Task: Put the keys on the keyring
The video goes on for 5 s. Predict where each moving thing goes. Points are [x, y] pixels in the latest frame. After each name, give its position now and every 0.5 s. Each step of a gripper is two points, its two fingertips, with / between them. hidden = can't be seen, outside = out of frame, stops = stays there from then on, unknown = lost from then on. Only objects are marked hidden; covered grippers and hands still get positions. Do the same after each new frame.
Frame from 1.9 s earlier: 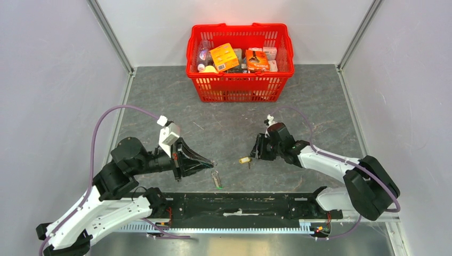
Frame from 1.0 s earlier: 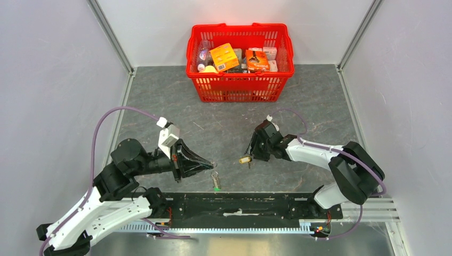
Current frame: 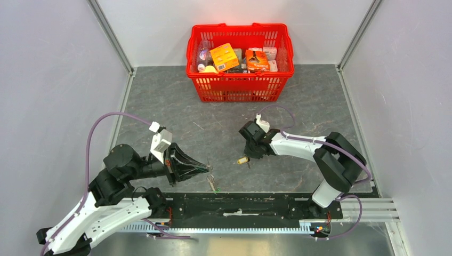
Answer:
large metal keyring: [210, 178] [210, 179] [210, 179] [211, 179] [211, 179] [212, 179] [213, 179] [213, 180] [217, 182] [221, 184] [224, 184]
key with green tag: [216, 190] [215, 192] [215, 193] [216, 193] [215, 193] [216, 193] [217, 192] [217, 194] [221, 194] [225, 199] [227, 201]
key with yellow tag: [244, 161] [246, 162] [247, 162] [247, 163] [246, 163] [246, 163] [246, 163] [250, 157] [254, 153] [249, 159] [243, 167]
robot's left gripper: [209, 169]/[209, 169] [208, 170]/[208, 170] [209, 170]/[209, 170] [210, 170]/[210, 170] [210, 170]/[210, 170] [211, 170]/[211, 170] [211, 170]/[211, 170] [211, 170]/[211, 170] [215, 172]/[215, 172] [221, 179]/[221, 179] [223, 180]/[223, 180]
robot's right gripper: [247, 154]/[250, 155] [249, 154]/[249, 154] [249, 150]/[257, 150] [249, 158]/[256, 158] [251, 157]/[257, 157] [252, 157]/[253, 157] [252, 156]/[252, 156] [253, 147]/[253, 147] [257, 145]/[257, 145] [250, 153]/[250, 153] [242, 162]/[242, 162]

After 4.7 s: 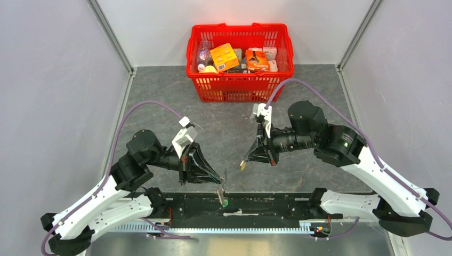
large metal keyring: [222, 187] [225, 181] [225, 174] [222, 169] [220, 168] [220, 167] [219, 167] [218, 166] [218, 169] [221, 172] [221, 178]
key with green tag: [225, 203] [229, 199] [226, 190] [223, 184] [221, 180] [222, 181] [222, 181] [222, 180] [220, 184] [225, 188] [223, 199]
key with yellow tag: [244, 165] [242, 168] [233, 164] [226, 159] [222, 159] [222, 157] [221, 157] [226, 158] [225, 161] [226, 168] [225, 184]
robot's left gripper: [222, 181]/[222, 181] [225, 178]/[225, 178] [223, 161]/[223, 161] [220, 156]/[220, 156] [218, 155]/[218, 155] [218, 155]/[218, 155] [217, 156]/[217, 156] [215, 156]/[215, 156] [216, 157]/[216, 157] [219, 160]/[219, 160] [221, 158]/[221, 158]
robot's right gripper: [244, 158]/[244, 158] [241, 162]/[241, 162] [233, 156]/[233, 156] [224, 150]/[224, 150] [219, 152]/[219, 152] [219, 150]/[219, 150] [218, 149]/[218, 149] [223, 150]/[223, 150] [224, 154]/[224, 154] [226, 162]/[226, 162] [238, 165]/[238, 157]

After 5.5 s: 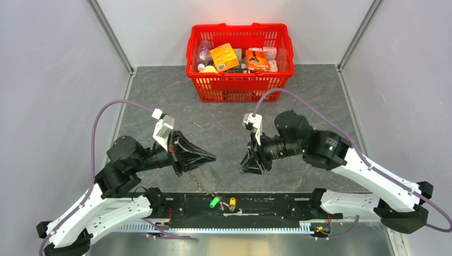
large metal keyring: [204, 178] [203, 178] [203, 178] [203, 178] [203, 178] [203, 178] [203, 178] [203, 178] [203, 178] [211, 172] [227, 156]
robot's left gripper: [216, 157]/[216, 157] [219, 157]/[219, 157] [213, 150]/[215, 152] [197, 149]/[201, 151] [191, 150]/[195, 153] [186, 153]/[190, 155] [186, 153]/[190, 156] [186, 153]/[190, 156] [185, 152]/[189, 155] [187, 153]/[190, 156] [190, 152]/[193, 156]
robot's right gripper: [239, 170]/[241, 164] [236, 174]/[239, 169] [229, 174]/[237, 169] [217, 182]/[224, 178] [198, 172]/[206, 168] [194, 159]/[200, 158] [192, 160]/[197, 158] [191, 162]/[194, 161] [192, 162]/[192, 162] [198, 155]/[198, 155] [219, 141]/[219, 141]

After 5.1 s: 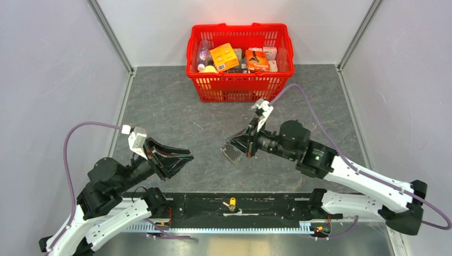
large metal keyring: [232, 152] [234, 161] [234, 159] [226, 162] [222, 158] [222, 153] [222, 154] [222, 159] [222, 163] [222, 164] [228, 167]
key with green tag: hidden [241, 179] hidden [211, 194] hidden hidden [226, 169] [230, 178] [225, 184] [220, 174] [235, 180]
robot's left gripper: [191, 151]/[193, 155] [202, 149]/[203, 153] [210, 145]/[210, 151] [218, 144]/[217, 150] [218, 144]/[217, 150] [217, 143]/[216, 149] [217, 144]/[216, 147] [217, 145]/[217, 145] [220, 149]/[220, 149] [222, 153]/[222, 153] [225, 160]/[225, 160]
robot's right gripper: [226, 139]/[226, 139] [235, 147]/[235, 147] [235, 149]/[235, 149] [227, 146]/[227, 146] [222, 139]/[222, 139] [219, 137]/[219, 137] [217, 139]/[217, 139] [217, 141]/[217, 141] [220, 148]/[220, 148] [238, 162]/[238, 153] [231, 163]/[232, 154]

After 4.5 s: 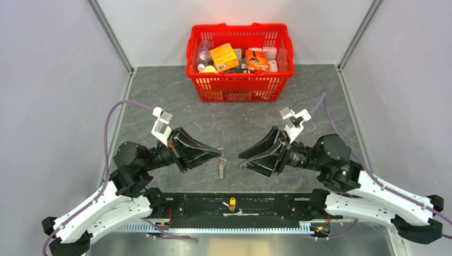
large metal keyring: [222, 164] [227, 167] [225, 172] [227, 173] [228, 175] [228, 172] [230, 168] [226, 170] [225, 170] [226, 167] [227, 166]
key with green tag: [219, 173] [234, 179] [215, 192] hidden [241, 191] [236, 185] [235, 185] [224, 189] [221, 187] [225, 183] [228, 182]
robot's left gripper: [221, 152]/[221, 152] [226, 159]/[226, 159] [225, 161]/[225, 161] [225, 162]/[225, 162] [226, 163]/[226, 163] [227, 159]/[226, 163] [227, 158]/[226, 161] [227, 157]/[226, 159] [227, 156]/[227, 157] stops
robot's right gripper: [238, 162]/[238, 154] [231, 163]/[232, 153] [231, 165]/[232, 159] [226, 163]/[227, 157] [226, 159]/[226, 159] [226, 157]/[226, 157] [229, 151]/[229, 151] [227, 151]/[227, 151] [227, 152]/[227, 152] stops

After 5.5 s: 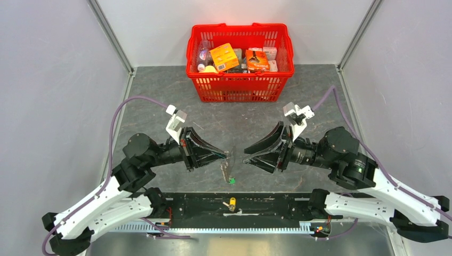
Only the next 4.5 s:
large metal keyring: [228, 164] [219, 164] [211, 163] [205, 164] [197, 170] [191, 168] [191, 170] [192, 170] [195, 169] [201, 167]
key with green tag: [232, 181] [221, 184] [215, 182] [211, 179] [203, 186] [200, 187] [197, 188] [198, 188] [201, 187] [207, 184]
robot's left gripper: [226, 154]/[226, 154] [220, 153]/[220, 153] [209, 151]/[209, 151] [203, 155]/[203, 155] [194, 158]/[194, 158] [188, 159]/[188, 159] [188, 159]/[188, 159] [188, 159]/[188, 159] [188, 159]/[188, 159] [198, 155]/[198, 155]
robot's right gripper: [242, 157]/[243, 149] [238, 172]/[243, 167] [237, 197]/[242, 192] [230, 213]/[234, 204] [229, 210]/[232, 201] [230, 213]/[232, 207] [230, 210]/[231, 207] [231, 209]/[231, 209] [230, 202]/[230, 202] [234, 192]/[234, 192]

